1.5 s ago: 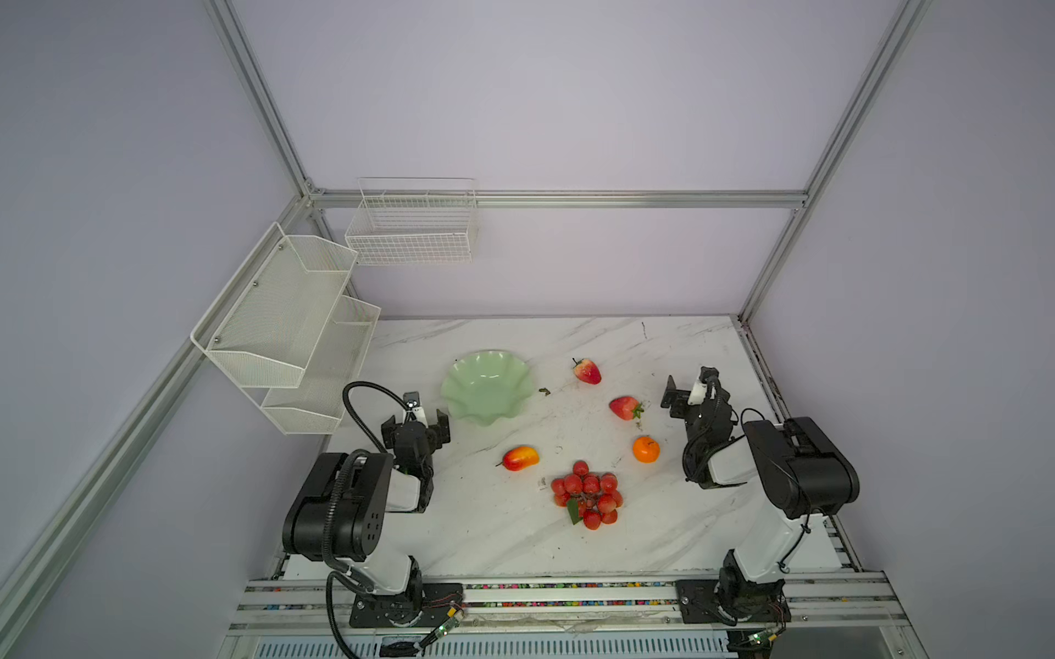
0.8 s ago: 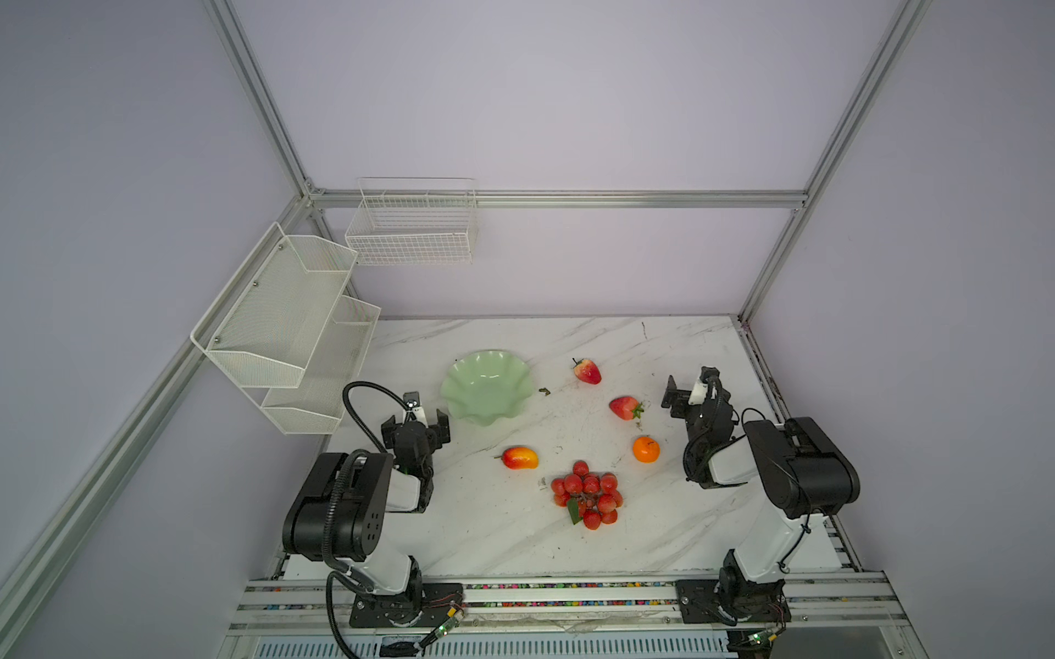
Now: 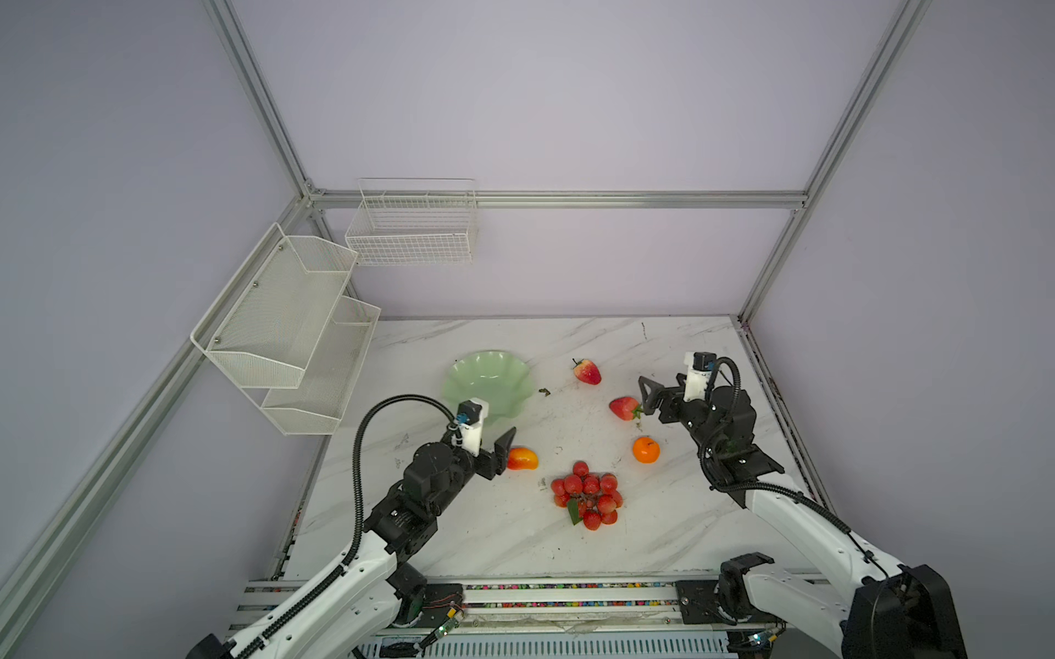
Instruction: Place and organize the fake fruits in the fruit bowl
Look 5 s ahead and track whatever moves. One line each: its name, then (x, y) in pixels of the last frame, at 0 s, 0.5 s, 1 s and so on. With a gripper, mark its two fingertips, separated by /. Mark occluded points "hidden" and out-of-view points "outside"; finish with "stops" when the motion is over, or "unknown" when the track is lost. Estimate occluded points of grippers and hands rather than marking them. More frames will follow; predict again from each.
red lychee bunch with leaf: (587, 494) (587, 494) (587, 494) (590, 497) (589, 496) (544, 404) (487, 369) (488, 386) stops
robot's left gripper: (485, 415)/(515, 429) (565, 486)/(575, 513) (582, 482)/(590, 509) (592, 497)/(593, 503) (591, 483)/(591, 485) (548, 384)/(549, 385) (482, 347)/(484, 347) (489, 360)/(490, 360) (484, 353)/(495, 356) (518, 411)/(527, 434) (519, 449)/(524, 474)
robot's right gripper: (640, 379)/(677, 376) (620, 444)/(645, 450) (618, 475)/(640, 485) (614, 477)/(635, 488) (603, 444)/(624, 452) (584, 391)/(602, 393) (573, 403)/(590, 402) (571, 406)/(588, 404) (571, 408)/(588, 406) (576, 442)/(595, 440) (581, 452)/(601, 450)

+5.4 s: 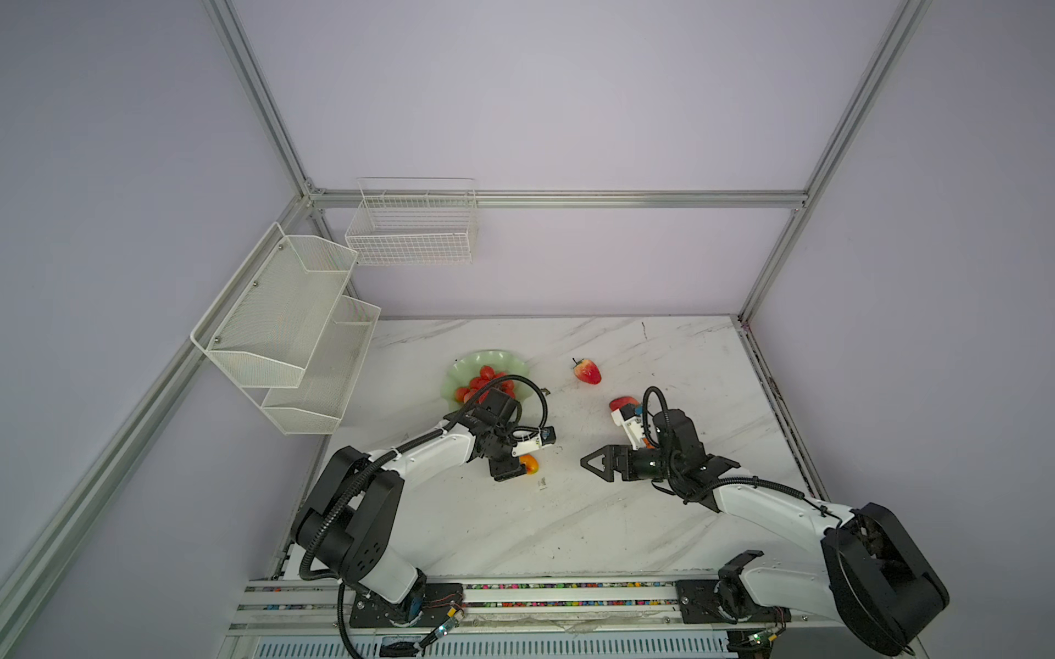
red and yellow mango: (521, 463) (524, 460) (481, 383) (467, 364) (467, 369) hidden (467, 374) stops
red strawberry: (587, 371) (587, 371) (587, 371) (587, 371) (587, 371) (587, 371) hidden hidden (580, 377) (541, 363) (517, 363)
robot's left gripper: (519, 444)/(524, 473) (524, 452)/(527, 470) (479, 368)/(494, 379) (457, 364)/(473, 368) (459, 366)/(477, 371) (457, 368)/(478, 373) (479, 354)/(516, 377) (503, 391)/(532, 428) (500, 387)/(530, 424) (462, 376)/(502, 403) (447, 371)/(490, 393)
robot's right gripper: (582, 463)/(603, 462) (580, 460)/(602, 459) (553, 434)/(572, 427) (525, 450)/(545, 440) (529, 438)/(554, 430) (569, 383)/(600, 387) (577, 374)/(610, 374) (572, 371)/(604, 366) (578, 375)/(596, 371) (529, 370)/(547, 362) (507, 368)/(524, 361)

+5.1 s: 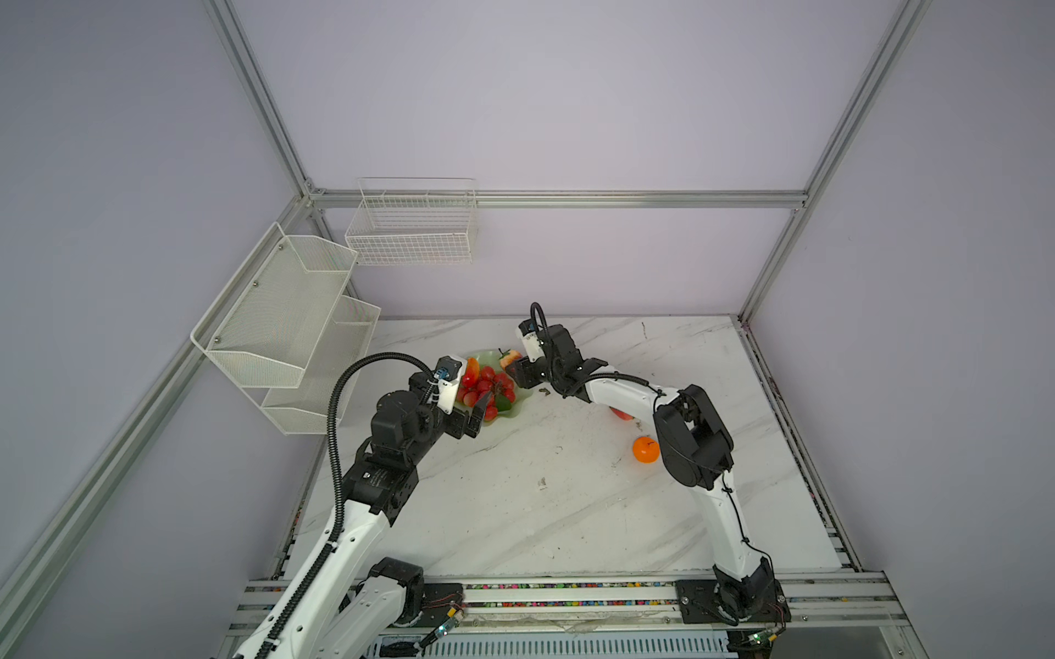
red strawberry: (626, 407) (626, 407) (626, 407) (626, 407) (626, 407) (626, 407) (626, 407) (621, 405) (543, 371) (523, 382) (516, 381)
robot's left gripper: (445, 370)/(489, 392) (444, 370)/(487, 392) (444, 371)/(487, 392) (476, 378)/(510, 406) (506, 392)/(533, 426) (506, 391)/(533, 426) (506, 391)/(533, 426) (506, 391)/(533, 426) (480, 378)/(514, 408) (462, 372)/(500, 398) (461, 372)/(499, 397)
robot's right gripper: (505, 369)/(522, 362) (499, 368)/(516, 361) (492, 370)/(515, 360) (553, 369)/(585, 370) (610, 381)/(641, 402) (601, 376)/(638, 378) (611, 408)/(644, 393) (615, 410)/(636, 399) (535, 371)/(555, 362) (509, 387)/(528, 380) (502, 385)/(523, 377)

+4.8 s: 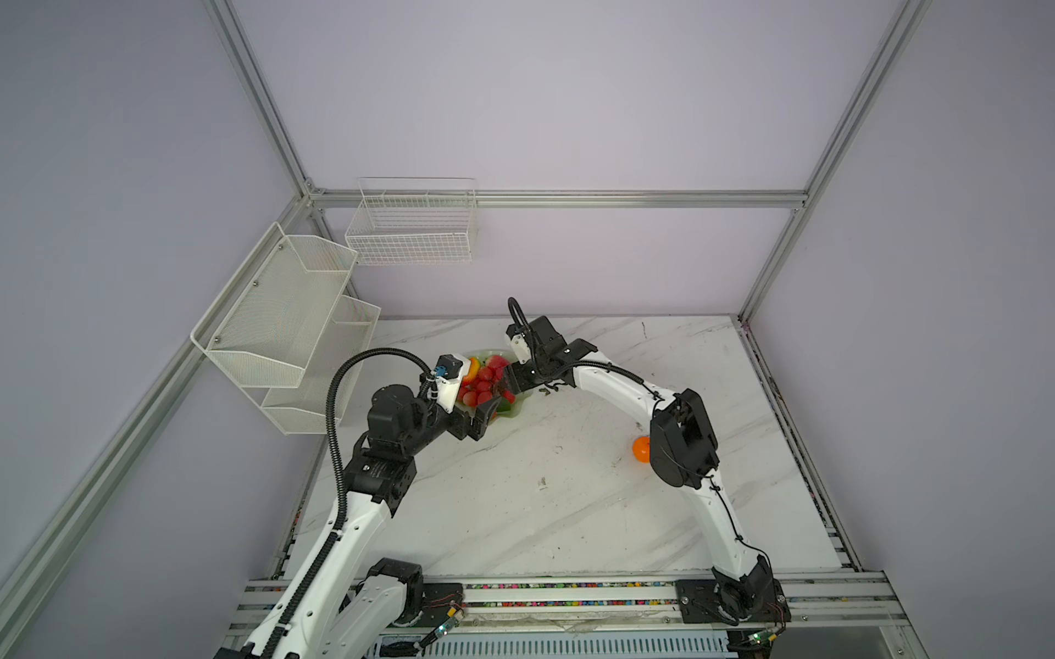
round orange: (646, 450) (646, 450) (646, 450) (646, 450) (643, 449) (638, 446) (513, 404) stops
robot's left gripper: (461, 372)/(499, 397) (460, 372)/(498, 397) (470, 374)/(505, 401) (515, 393)/(540, 430) (518, 395)/(542, 433) (525, 416)/(547, 453) (474, 389)/(509, 416) (454, 380)/(494, 401) (455, 380)/(494, 401) (431, 375)/(475, 390) (406, 417)/(450, 414)
robot's right gripper: (501, 383)/(521, 375) (504, 391)/(529, 380) (543, 385)/(578, 377) (632, 434)/(670, 446) (628, 441)/(658, 451) (623, 432)/(649, 439) (524, 391)/(548, 388) (498, 402)/(521, 397) (496, 404)/(524, 397) (529, 395)/(565, 389) (664, 391)/(708, 398)

